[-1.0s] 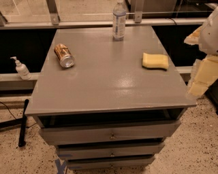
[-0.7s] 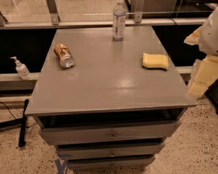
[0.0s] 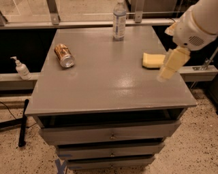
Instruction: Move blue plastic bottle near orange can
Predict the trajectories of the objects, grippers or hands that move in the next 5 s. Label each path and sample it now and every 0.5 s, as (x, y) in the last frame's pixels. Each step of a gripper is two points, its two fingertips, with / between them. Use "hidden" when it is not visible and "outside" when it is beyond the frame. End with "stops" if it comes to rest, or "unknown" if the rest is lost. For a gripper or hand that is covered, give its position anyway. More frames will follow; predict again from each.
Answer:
clear plastic bottle with blue label: (119, 21) (119, 21) (119, 21) (119, 21) (119, 21) (119, 21) (119, 21) (119, 21) (119, 21) (118, 20) (115, 17)
robot gripper: (160, 80)/(166, 32) (141, 63)/(153, 22) (126, 50)/(144, 14) (123, 46)/(141, 13) (119, 42)/(140, 12) (116, 37)/(138, 11) (111, 30)/(131, 9) (108, 25)/(126, 8) (107, 23)/(120, 9) (109, 20)/(115, 13) (107, 17)/(113, 10)

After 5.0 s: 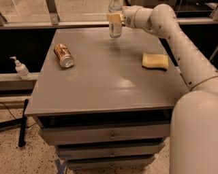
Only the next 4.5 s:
clear plastic bottle with blue label: (115, 17) (102, 21) (91, 28) (84, 33) (80, 35) (78, 37) (77, 40) stops
robot gripper: (107, 17)/(113, 10) (94, 20)/(100, 12) (82, 27)/(89, 19) (74, 32)/(82, 24) (71, 34)/(78, 26) (68, 37)/(76, 27) (66, 44)/(78, 28) (67, 48)/(82, 28) (71, 50)/(92, 26) (87, 50)/(110, 25)

